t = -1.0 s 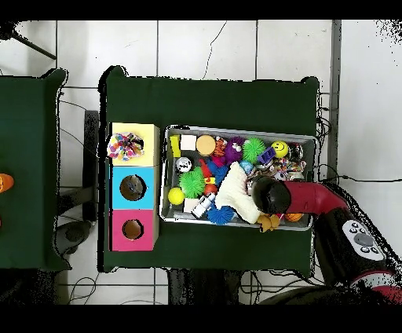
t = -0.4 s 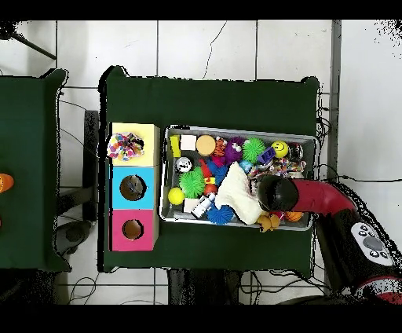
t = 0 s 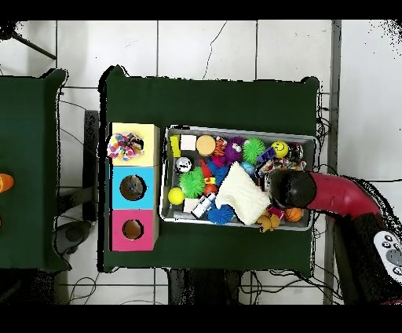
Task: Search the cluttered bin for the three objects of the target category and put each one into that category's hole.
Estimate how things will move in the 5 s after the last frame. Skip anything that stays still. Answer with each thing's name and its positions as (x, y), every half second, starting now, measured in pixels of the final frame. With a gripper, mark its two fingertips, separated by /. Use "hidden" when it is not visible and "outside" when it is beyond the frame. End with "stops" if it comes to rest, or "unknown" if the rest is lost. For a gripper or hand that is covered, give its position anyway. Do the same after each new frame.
multicolored polka-dot scrunchie: (273, 174) (281, 171) (278, 172) (258, 176) (245, 186) (250, 192) (254, 197) (249, 206) (249, 210) (250, 212) (253, 211)
cream knitted cloth: (242, 194) (246, 193) (245, 193) (239, 194) (234, 194) (234, 197) (236, 200) (233, 205) (232, 206) stops
gripper: (274, 179)/(275, 179) (281, 173)/(282, 173) (278, 175)/(278, 175) (259, 183)/(260, 183) (249, 200)/(249, 200) (255, 205)/(255, 205) (256, 204)/(257, 204) (246, 212)/(247, 212) (246, 215)/(247, 215) (246, 219)/(247, 219) (240, 220)/(253, 219)

